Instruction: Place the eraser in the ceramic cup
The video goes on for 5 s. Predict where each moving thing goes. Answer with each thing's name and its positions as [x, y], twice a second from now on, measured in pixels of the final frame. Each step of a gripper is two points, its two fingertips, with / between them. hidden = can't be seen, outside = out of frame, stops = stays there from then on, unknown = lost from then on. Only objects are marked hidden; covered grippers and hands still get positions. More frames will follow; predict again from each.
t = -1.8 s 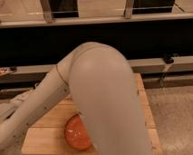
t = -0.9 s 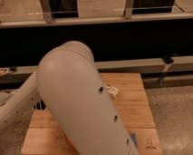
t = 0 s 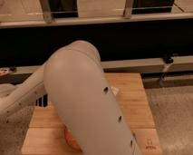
robot's right gripper: [42, 95]/[41, 95] [45, 92]/[44, 92] [48, 89]/[47, 89] [51, 85]/[50, 85] [56, 82]/[55, 82] [59, 79]/[57, 79] [59, 79]/[58, 79] [61, 78]/[60, 78] stops

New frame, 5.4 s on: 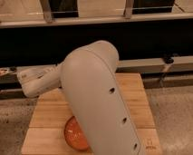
robot's right gripper: [61, 79]/[60, 79] [62, 80]/[61, 80] [63, 80]/[62, 80] [63, 81]/[62, 81] [63, 82]/[62, 82] [63, 82]/[62, 82] [67, 83]/[60, 83] [72, 83]/[54, 83] stops

